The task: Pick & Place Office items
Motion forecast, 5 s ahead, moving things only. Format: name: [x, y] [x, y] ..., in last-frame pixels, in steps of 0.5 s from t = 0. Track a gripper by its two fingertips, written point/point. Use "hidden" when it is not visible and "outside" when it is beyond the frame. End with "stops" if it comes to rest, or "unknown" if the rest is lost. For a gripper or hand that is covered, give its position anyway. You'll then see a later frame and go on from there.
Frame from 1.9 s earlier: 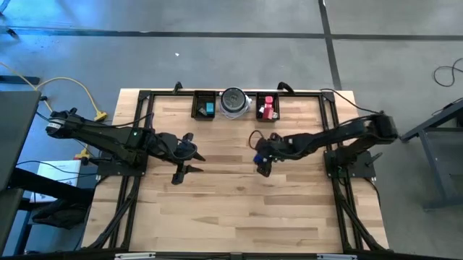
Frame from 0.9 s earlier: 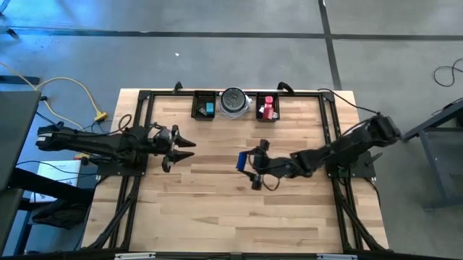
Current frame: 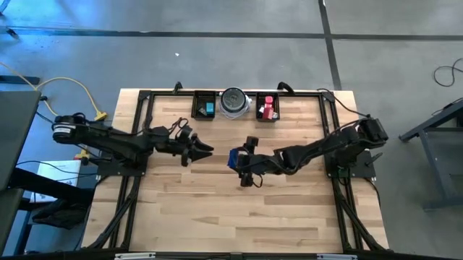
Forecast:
small blue box: [234, 159] [232, 156] [233, 156] [233, 156] [233, 156] [233, 155] [233, 155] [234, 153] [225, 144] [215, 133] [206, 122]
robot's left gripper: [213, 150]/[212, 155] [221, 151]/[221, 155] [229, 154]/[229, 157] [233, 156]/[233, 159] [233, 155]/[234, 158] [233, 156]/[233, 157] [233, 156]/[233, 157] [233, 153]/[233, 154] [231, 148]/[230, 149] [217, 134]/[217, 136] [206, 123]/[207, 125]
robot's right gripper: [230, 165]/[233, 151] [230, 165]/[232, 151] [231, 165]/[232, 151] [232, 164]/[233, 150] [231, 163]/[232, 149] [232, 162]/[233, 148] [230, 164]/[231, 148] [230, 162]/[233, 144] [243, 154]/[250, 138] [255, 158]/[260, 148] [262, 157]/[263, 156]

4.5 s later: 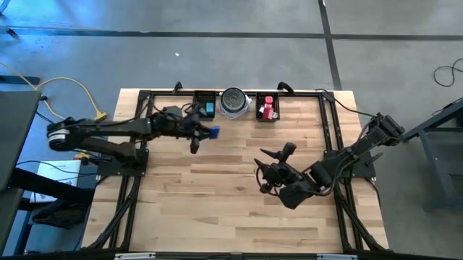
small blue box: [214, 132] [206, 121] [202, 114] [203, 110] [202, 111] hidden hidden hidden hidden [200, 112] [200, 112]
robot's left gripper: [215, 133]/[216, 135] [206, 122]/[207, 124] [201, 114]/[202, 116] [201, 107]/[202, 109] [204, 111]/[204, 113] [204, 110]/[204, 114] [202, 103]/[205, 110] [204, 94]/[209, 102] [198, 127]/[196, 137] [194, 152]/[192, 158] [185, 161]/[185, 161]
robot's right gripper: [255, 158]/[260, 149] [263, 157]/[263, 156] [267, 158]/[267, 158] [267, 160]/[267, 160] [268, 162]/[268, 162] [270, 161]/[270, 161] [271, 161]/[271, 161] [276, 157]/[276, 157] [283, 160]/[283, 160] [294, 165]/[294, 165] [302, 161]/[302, 161]

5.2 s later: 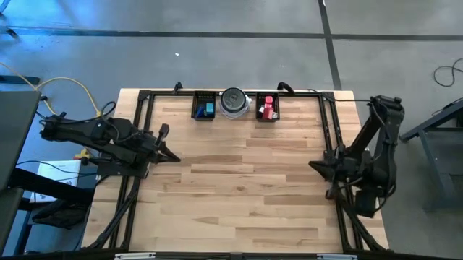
robot's left gripper: [181, 160]/[181, 160] [183, 165]/[183, 165] [186, 155]/[186, 155] [186, 155]/[186, 155] [184, 161]/[184, 161] [173, 153]/[173, 153] [167, 153]/[167, 153] [172, 149]/[172, 149] [178, 150]/[178, 150] [182, 154]/[182, 154] [183, 147]/[183, 147]
robot's right gripper: [308, 162]/[308, 162] [321, 175]/[321, 175] [308, 157]/[308, 157] [265, 156]/[265, 156] [298, 167]/[298, 167] [316, 165]/[316, 165] [312, 166]/[312, 166] [309, 165]/[309, 165] [304, 170]/[304, 170] [303, 179]/[303, 179] [294, 172]/[294, 172]

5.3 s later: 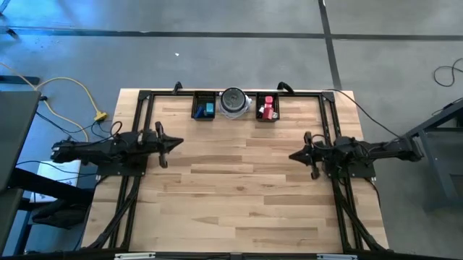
robot's right gripper: [289, 158]/[289, 158] [287, 149]/[287, 149] stops

